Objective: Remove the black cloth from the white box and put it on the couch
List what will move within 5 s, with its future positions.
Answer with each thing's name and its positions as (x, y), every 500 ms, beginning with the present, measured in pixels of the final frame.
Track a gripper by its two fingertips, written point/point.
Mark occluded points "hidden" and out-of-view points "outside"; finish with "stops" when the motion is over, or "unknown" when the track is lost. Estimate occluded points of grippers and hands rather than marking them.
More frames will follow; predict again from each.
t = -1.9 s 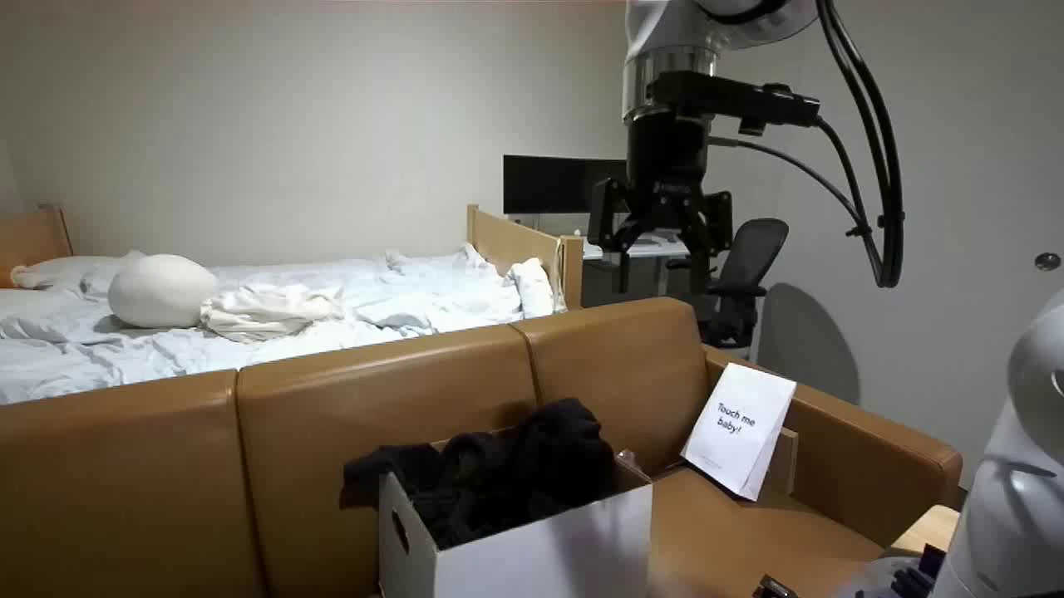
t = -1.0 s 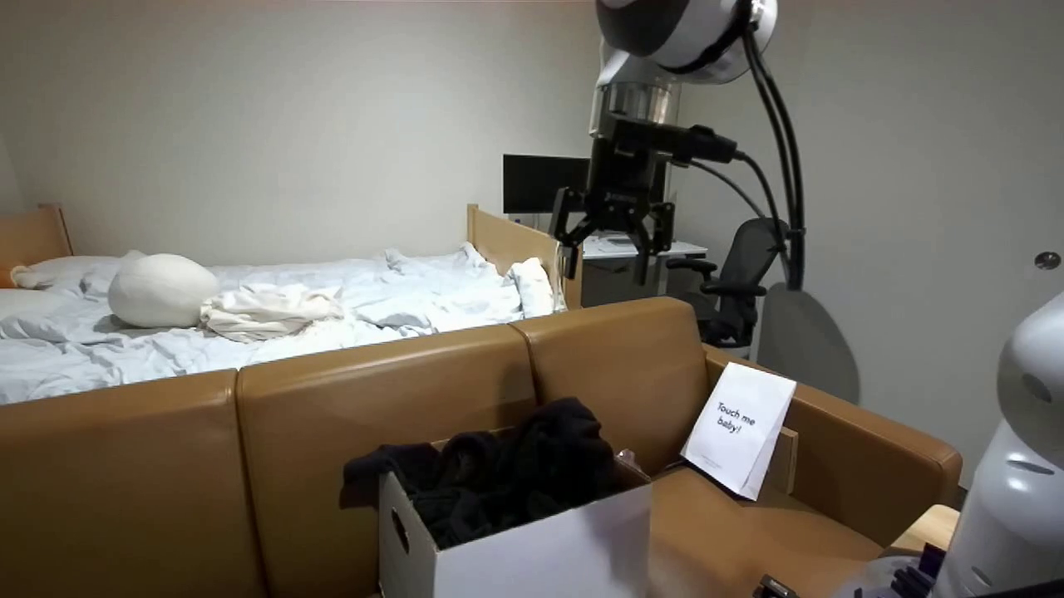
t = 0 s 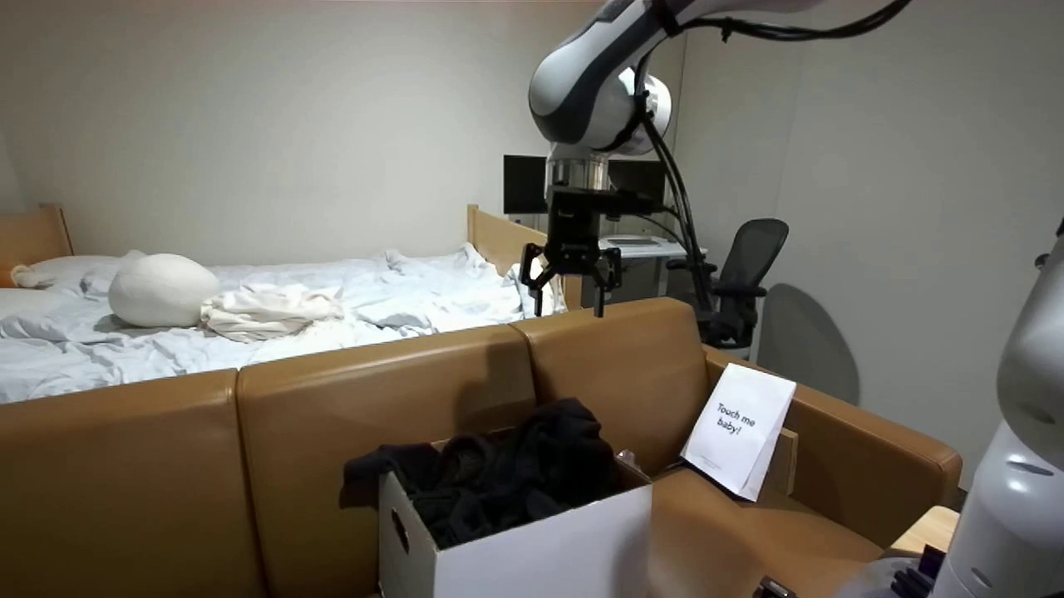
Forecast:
black cloth: (504, 477) (504, 477) (504, 477) (503, 478) (502, 482) (501, 483) (502, 475) (503, 467) (508, 452) (518, 443) (522, 445)
gripper: (597, 316)/(542, 316) (584, 383)/(535, 379) (563, 419)/(516, 414) (553, 450)/(511, 449) (545, 489)/(516, 491) (525, 488)/(515, 488) (513, 463)/(503, 465) (518, 392)/(507, 395) (528, 341)/(517, 342) (562, 315)/(551, 314) (571, 305)/(559, 304)

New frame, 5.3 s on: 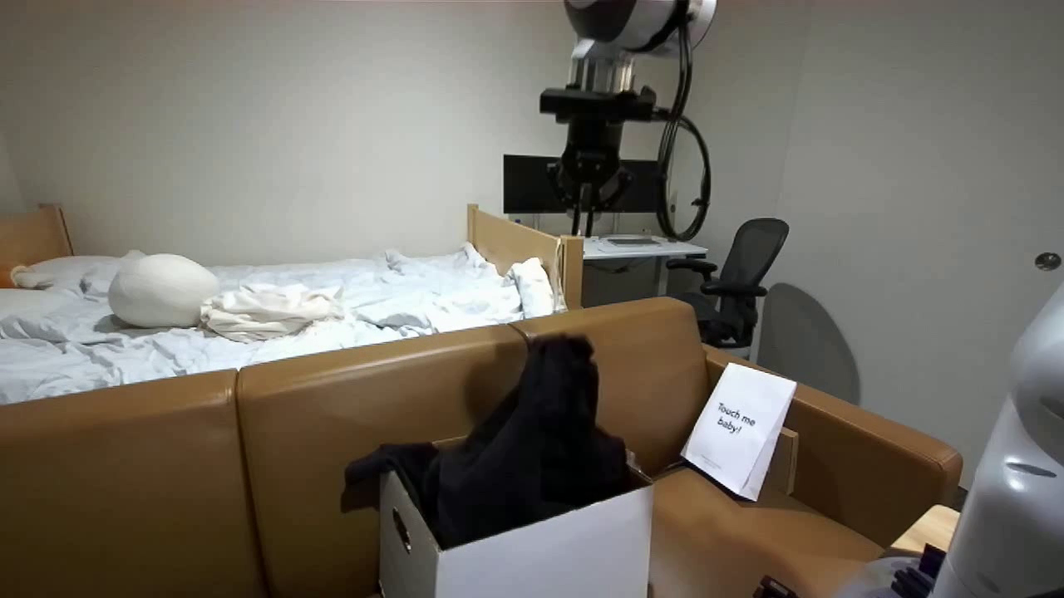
black cloth: (520, 457) (502, 482) (502, 482) (502, 482) (502, 482) (502, 482) (501, 484) (500, 487) (500, 490) (500, 484) (497, 472)
gripper: (587, 238)/(576, 237) (665, 90)/(654, 87) (742, 85)/(728, 83) (652, 188)/(613, 181) (596, 266)/(543, 252) (587, 287)/(534, 276) (572, 390)/(522, 392) (533, 468)/(486, 472) (517, 479)/(486, 483) (505, 464)/(496, 466) (481, 409)/(477, 409)

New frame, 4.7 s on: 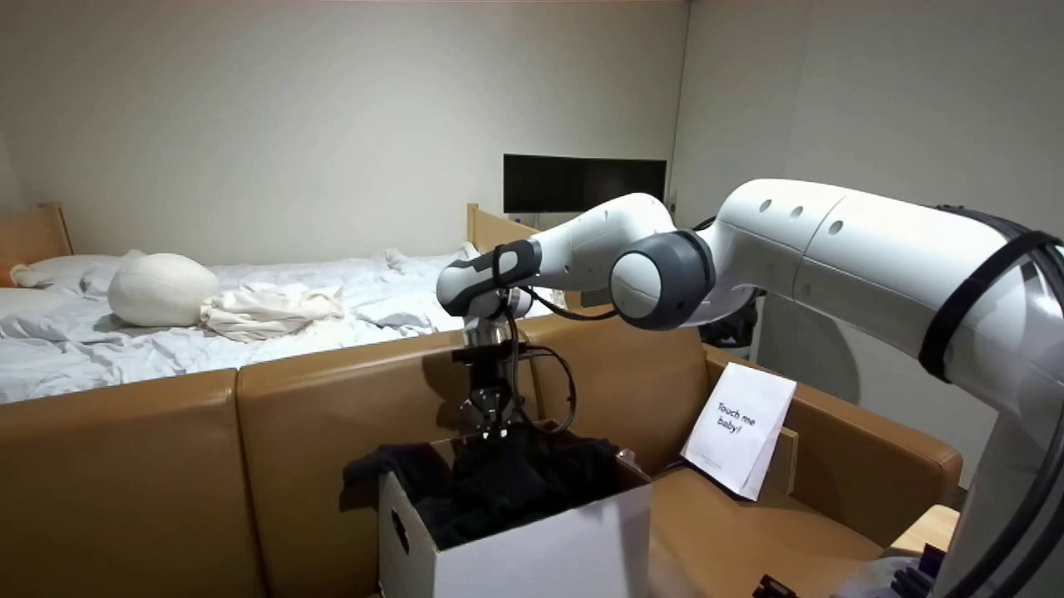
black cloth: (500, 482) (496, 468) (494, 445) (500, 423) (510, 397) (529, 360) (547, 322) (608, 274) (719, 214) (791, 202) (735, 284)
gripper: (500, 452)/(496, 453) (467, 386)/(463, 386) (468, 329)/(464, 328) (499, 282)/(496, 281) (547, 232)/(546, 230) (615, 184)/(613, 182) (603, 169)/(602, 166) (653, 53)/(653, 49) outside outside (721, 101)/(720, 98)

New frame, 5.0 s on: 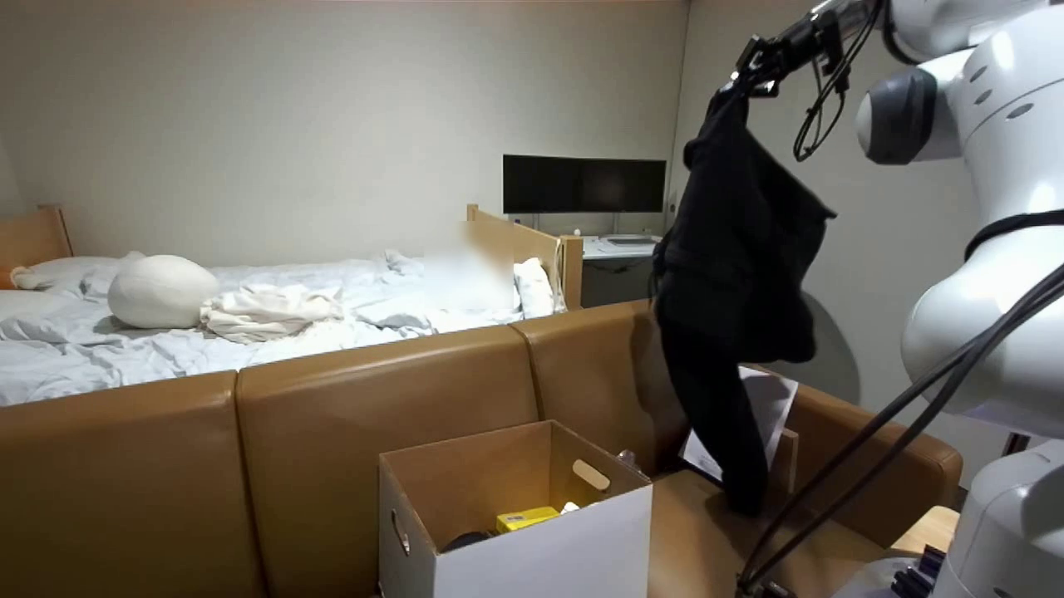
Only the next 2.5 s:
black cloth: (735, 284) (734, 337) (732, 373) (729, 388) (724, 427) (720, 463)
gripper: (721, 101)/(720, 98) (708, 200)/(701, 192) (724, 219)/(701, 203) (752, 226)/(717, 218) (774, 180)/(739, 185) (780, 123)/(749, 126)

